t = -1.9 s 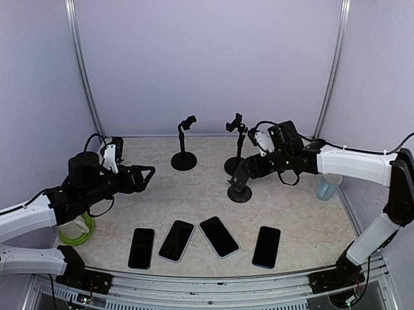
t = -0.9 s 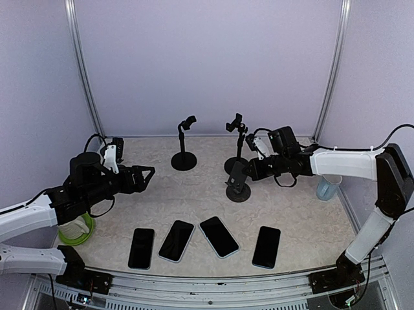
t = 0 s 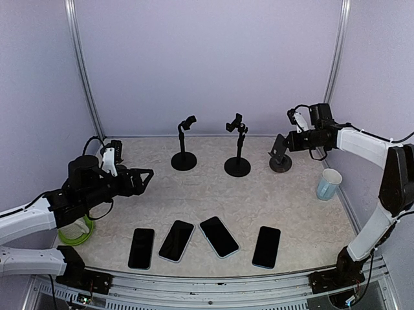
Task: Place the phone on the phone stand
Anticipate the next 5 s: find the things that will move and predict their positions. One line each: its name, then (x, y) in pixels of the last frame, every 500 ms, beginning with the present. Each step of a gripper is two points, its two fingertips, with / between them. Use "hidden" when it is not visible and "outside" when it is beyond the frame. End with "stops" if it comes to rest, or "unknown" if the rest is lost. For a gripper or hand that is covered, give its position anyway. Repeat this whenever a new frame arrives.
small black plate phone stand: (280, 154) (292, 143) (296, 158) (297, 159) stops
robot's left gripper: (132, 172)/(152, 172) (136, 170)/(156, 171) (138, 169)/(158, 170) (138, 167)/(158, 168) (139, 166)/(159, 167) (140, 167)/(160, 168) (140, 167)/(160, 168) (138, 167)/(158, 168) (136, 172)/(156, 173) stops
robot's right gripper: (284, 143)/(284, 143) (296, 133)/(297, 133) (300, 146)/(300, 146) (300, 147)/(301, 147) (301, 147)/(305, 147) (302, 148)/(309, 147) (296, 148)/(307, 146) (295, 143)/(311, 142) (290, 153)/(309, 154) (287, 147)/(307, 148) (270, 145)/(289, 142)

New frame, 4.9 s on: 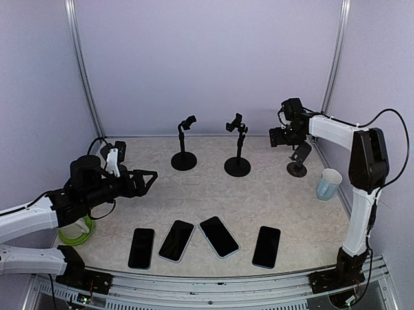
robot's left gripper: (137, 174)/(156, 174) (137, 173)/(155, 173) (138, 175)/(157, 175) (139, 174)/(157, 174) (138, 175)/(157, 174) (138, 175)/(156, 174) (139, 176)/(157, 176) (141, 185)/(160, 186) (151, 205)/(171, 209) (157, 225)/(180, 234) (162, 236)/(187, 248)
robot's right gripper: (272, 142)/(291, 141) (270, 149)/(288, 146) (269, 158)/(286, 155) (270, 161)/(286, 158) (272, 165)/(288, 161) (267, 154)/(285, 150) (264, 159)/(284, 154) (253, 178)/(274, 171) (242, 190)/(262, 179) (242, 192)/(262, 181) (243, 196)/(263, 184)

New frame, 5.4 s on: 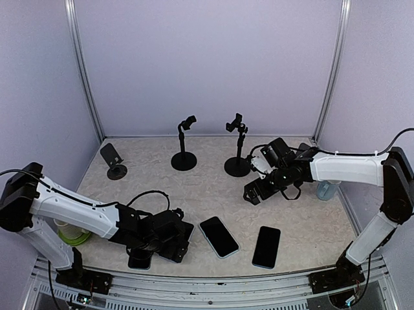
phone with pale silver edge: (177, 241) (177, 241) (176, 240) (179, 235) (181, 225) (183, 216) (184, 209) (185, 209) (184, 209) (187, 208) (201, 195)
robot's left gripper: (161, 239)/(186, 251) (163, 240)/(186, 250) (165, 239)/(185, 247) (167, 233)/(187, 241) (168, 219)/(188, 227) (169, 212)/(189, 220) (169, 212)/(189, 222) (173, 212)/(194, 226) (172, 211)/(194, 226) (168, 208)/(197, 226) (162, 205)/(192, 222)
robot's right gripper: (244, 198)/(264, 186) (244, 197)/(264, 185) (244, 197)/(264, 185) (232, 195)/(250, 186) (213, 194)/(228, 188) (196, 191)/(211, 188) (191, 190)/(202, 188) (189, 202)/(197, 200) (191, 206)/(194, 205) (191, 206)/(192, 206) (209, 186)/(210, 185)

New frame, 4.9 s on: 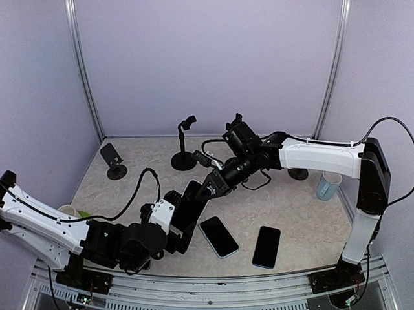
phone with pale silver edge: (190, 206) (223, 170) (247, 153) (260, 149) (269, 144) (279, 140) (292, 138) (300, 138) (306, 139) (306, 145) (305, 150)
robot's left gripper: (166, 206)/(195, 224) (160, 205)/(190, 221) (158, 203)/(188, 218) (150, 193)/(181, 204) (147, 188)/(178, 199) (149, 187)/(179, 199) (156, 172)/(186, 183) (168, 167)/(197, 180) (173, 161)/(203, 173) (174, 161)/(203, 174) (175, 158)/(205, 171)
robot's right gripper: (198, 198)/(199, 198) (233, 158)/(234, 158) (252, 149)/(254, 148) (270, 144)/(272, 142) (276, 137)/(277, 135) (286, 136)/(288, 135) (294, 134)/(295, 134) (309, 133)/(311, 132) (312, 135)/(313, 134) (311, 142)/(312, 141) (310, 146)/(311, 145)

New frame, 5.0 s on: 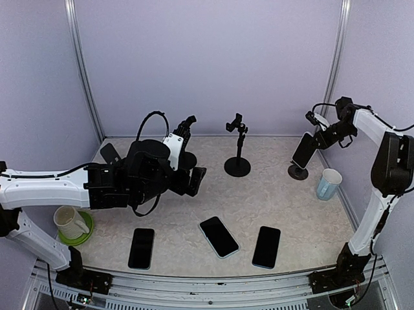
robot's left gripper: (175, 158)/(205, 171) (176, 158)/(205, 171) (176, 158)/(205, 171) (176, 158)/(205, 171) (176, 158)/(205, 171) (176, 158)/(205, 171) (176, 158)/(204, 170) (176, 157)/(205, 169) (176, 158)/(205, 171) (175, 161)/(204, 172) (165, 176)/(192, 184)
robot's right gripper: (310, 146)/(311, 145) (310, 146)/(311, 145) (310, 145)/(311, 145) (310, 145)/(311, 145) (310, 145)/(311, 145) (309, 144)/(311, 144) (308, 143)/(311, 142) (304, 144)/(315, 141) (305, 143)/(317, 139) (314, 127)/(330, 122) (301, 112)/(319, 104)

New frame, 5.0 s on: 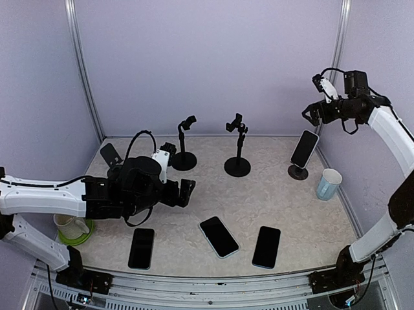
phone in light blue case: (219, 237) (219, 237) (219, 237) (219, 237) (219, 237) (219, 237) (219, 237) (219, 237) (218, 236) (216, 226) (214, 215)
robot's left gripper: (166, 175)/(194, 183) (156, 187)/(183, 194) (151, 189)/(179, 194) (149, 189)/(177, 194) (147, 189)/(175, 193) (143, 191)/(170, 196) (141, 193)/(167, 197) (145, 193)/(170, 198) (144, 192)/(169, 196) (137, 188)/(162, 190) (142, 185)/(164, 186)
robot's right gripper: (303, 114)/(322, 107) (283, 123)/(293, 115) (265, 147)/(270, 139) (242, 171)/(254, 163) (223, 201)/(241, 188) (215, 222)/(236, 210) (211, 233)/(236, 219) (204, 238)/(229, 226) (208, 248)/(232, 234) (212, 246)/(231, 235) (213, 239)/(230, 225)

